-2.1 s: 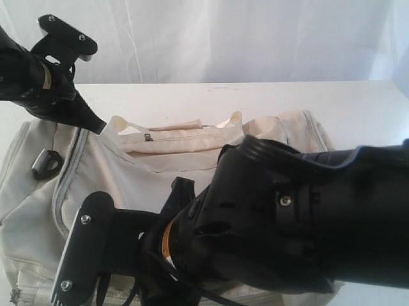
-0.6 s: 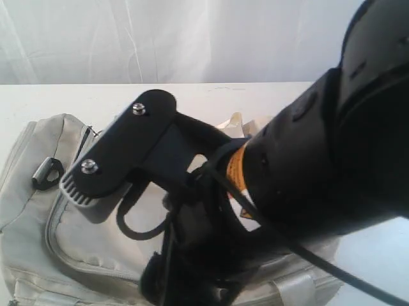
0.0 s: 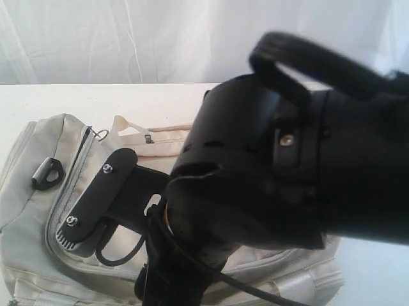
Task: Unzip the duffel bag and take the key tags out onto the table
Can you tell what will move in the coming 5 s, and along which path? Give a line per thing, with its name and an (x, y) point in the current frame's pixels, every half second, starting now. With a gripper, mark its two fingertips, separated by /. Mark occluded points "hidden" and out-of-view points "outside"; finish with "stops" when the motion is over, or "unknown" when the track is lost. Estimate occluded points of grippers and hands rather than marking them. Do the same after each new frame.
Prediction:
beige duffel bag: (174, 212) (174, 212) (174, 205) (174, 198) (174, 198) (174, 198) (174, 200) (174, 203) stops
robot's right gripper: (161, 296)/(185, 241) (161, 243)/(162, 240) (157, 104)/(159, 103) (189, 79)/(190, 78) (188, 65)/(214, 47) (207, 37)/(226, 28) (164, 175)/(164, 175) (240, 144)/(240, 144) (191, 116)/(191, 116) (240, 138)/(240, 138) (179, 165)/(179, 165)

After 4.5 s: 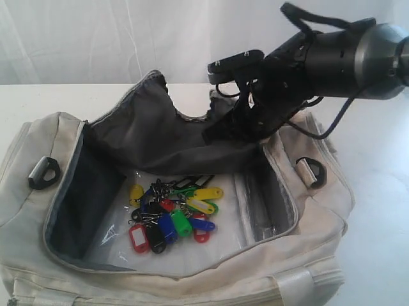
ring of colourful key tags: (173, 214) (173, 214) (173, 214) (173, 211) (172, 210) (170, 213) (167, 215) (166, 215) (162, 220) (160, 222) (166, 222)
robot's right gripper: (240, 138)/(240, 138) (179, 165)/(179, 165) (142, 229)/(144, 225) (153, 247)/(170, 212) (170, 231)/(183, 206) (165, 245)/(171, 230) (152, 226)/(160, 210) (138, 205)/(147, 190) (130, 209)/(139, 195) (133, 245)/(156, 209) (154, 240)/(158, 232)

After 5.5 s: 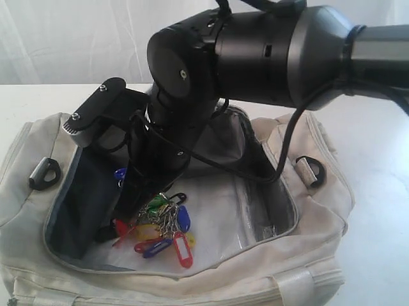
ring of colourful key tags: (151, 219) (149, 181) (148, 185) (149, 186) (175, 158) (270, 122) (372, 109) (397, 152) (396, 205) (376, 238) (380, 244)
robot's right gripper: (144, 191)/(147, 185) (133, 152)/(138, 147) (141, 142)/(143, 139) (146, 143)/(148, 140) (184, 94)/(187, 90) (298, 38)/(301, 35) outside outside outside (387, 206)/(390, 205) (365, 238)/(368, 238)

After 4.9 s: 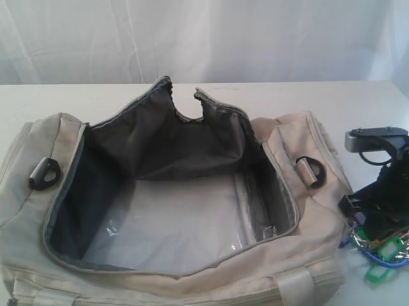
robot's right gripper: (368, 235)/(371, 235) (341, 238)/(343, 238) (324, 234)/(348, 233) (381, 199)/(408, 196) (407, 187)/(408, 187) outside outside outside stops

